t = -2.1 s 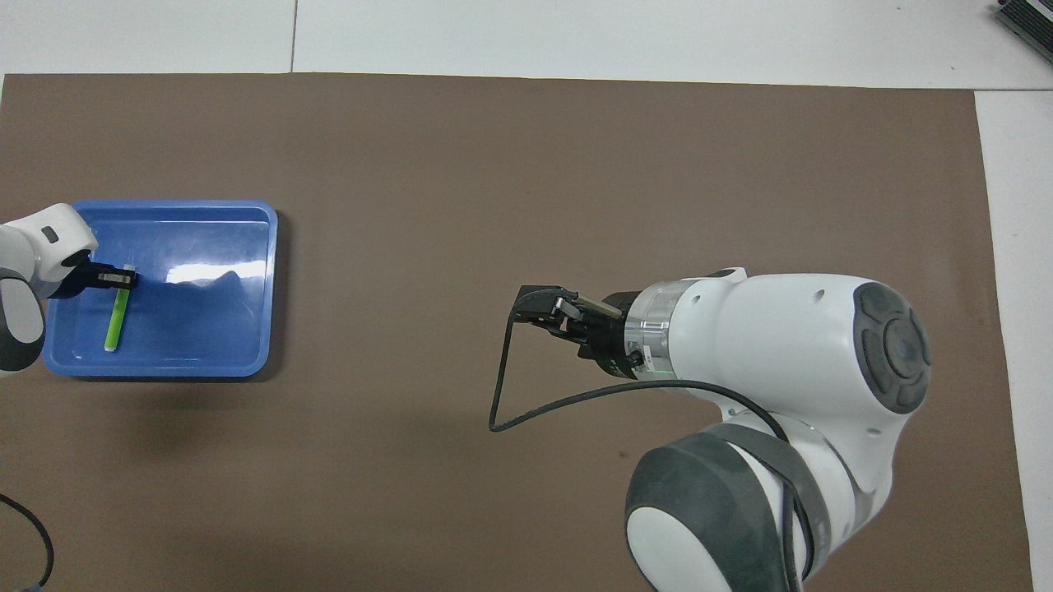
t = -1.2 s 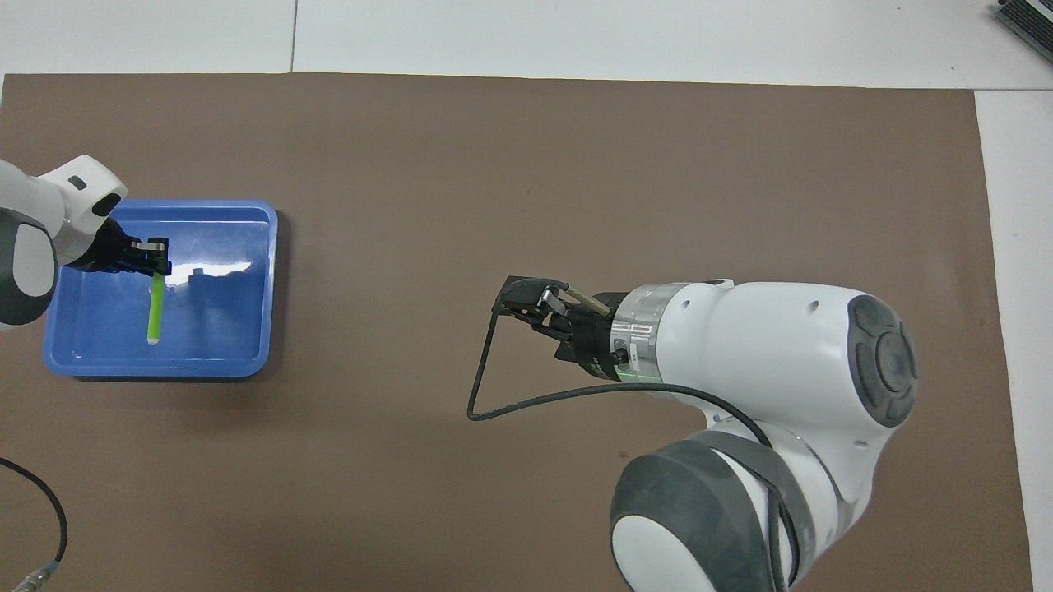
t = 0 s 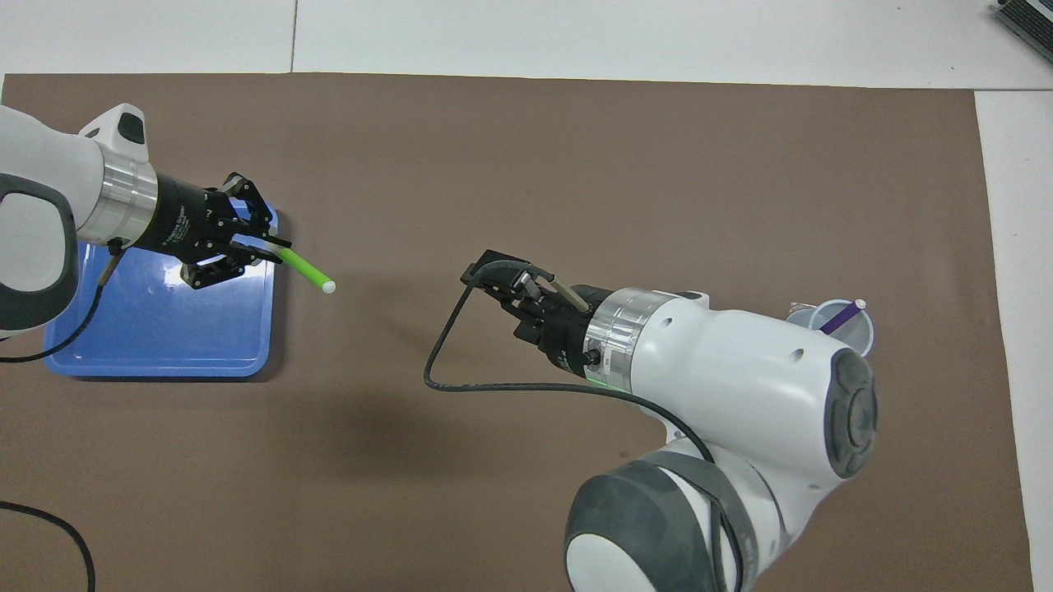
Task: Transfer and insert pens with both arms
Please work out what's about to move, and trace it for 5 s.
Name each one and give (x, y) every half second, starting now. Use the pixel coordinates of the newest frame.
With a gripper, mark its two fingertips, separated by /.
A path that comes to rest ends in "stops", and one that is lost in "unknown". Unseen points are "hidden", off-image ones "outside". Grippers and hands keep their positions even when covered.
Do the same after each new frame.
green pen: (296, 263) (346, 274) (357, 303) (360, 304) (360, 304) (360, 304) (362, 304) (364, 302) (370, 298) (382, 300) (506, 332)
robot's left gripper: (283, 242)/(277, 254) (331, 260)/(326, 273) (335, 292)/(332, 306) (335, 294)/(332, 309) (336, 293)/(334, 308) (337, 293)/(335, 308) (338, 294)/(336, 309) (338, 293)/(336, 308) (343, 283)/(339, 318) (338, 260)/(323, 339) (318, 281)/(272, 340)
robot's right gripper: (516, 326)/(467, 276) (468, 339)/(423, 293) (434, 316)/(396, 274) (407, 327)/(371, 289) (398, 331)/(366, 299) (397, 322)/(374, 298) (395, 310)/(384, 299) (395, 308)/(386, 297) (399, 303)/(390, 292) (410, 304)/(400, 294) (520, 324)/(507, 319)

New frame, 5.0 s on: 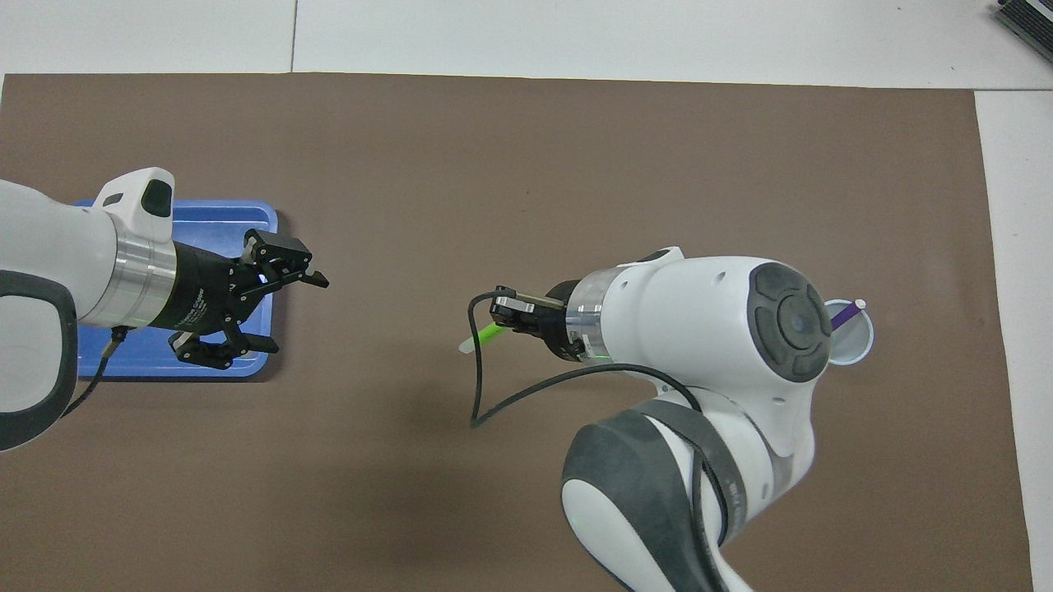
green pen: (495, 329) (632, 367) hidden hidden hidden (821, 332) stops
robot's left gripper: (320, 279)/(275, 341) (274, 293)/(209, 325) (186, 270)/(110, 291) (172, 257)/(93, 278) (161, 238)/(78, 257) (117, 243)/(21, 263) (124, 245)/(30, 265) (127, 260)/(31, 275) (117, 274)/(22, 281) stops
robot's right gripper: (511, 322)/(498, 317) (720, 358)/(705, 362) (871, 312)/(859, 320) (852, 301)/(841, 309) (857, 301)/(831, 322) (921, 292)/(858, 336) (959, 297)/(879, 333) (941, 287)/(863, 318) (942, 288)/(864, 317) (946, 290)/(867, 315) (947, 286)/(864, 307)

